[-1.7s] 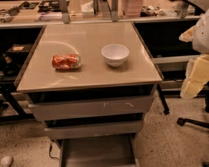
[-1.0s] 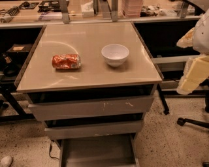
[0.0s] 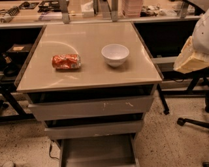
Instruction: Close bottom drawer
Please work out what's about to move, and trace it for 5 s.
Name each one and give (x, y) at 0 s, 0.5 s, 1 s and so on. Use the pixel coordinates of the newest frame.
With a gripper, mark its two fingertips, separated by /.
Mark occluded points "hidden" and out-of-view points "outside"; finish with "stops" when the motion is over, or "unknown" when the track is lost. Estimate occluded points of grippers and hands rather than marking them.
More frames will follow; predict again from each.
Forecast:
robot gripper with yellow fingers: (176, 70)/(175, 66) (176, 70)/(175, 66) (174, 82)/(173, 77) (169, 101)/(168, 96) (164, 116)/(163, 111) (160, 128)/(159, 123) (153, 141)/(153, 137) (148, 149)/(148, 145) (146, 158)/(146, 153) outside outside

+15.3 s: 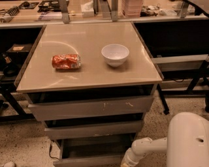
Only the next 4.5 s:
grey drawer: (97, 148) (96, 142) (96, 140) stops
robot gripper with yellow fingers: (121, 166)/(122, 163) (122, 166)/(123, 164) (123, 166)/(124, 164) (122, 166)/(123, 163) (121, 165)/(122, 162) (119, 163)/(120, 159) (118, 158)/(119, 154) (118, 156)/(119, 152) stops

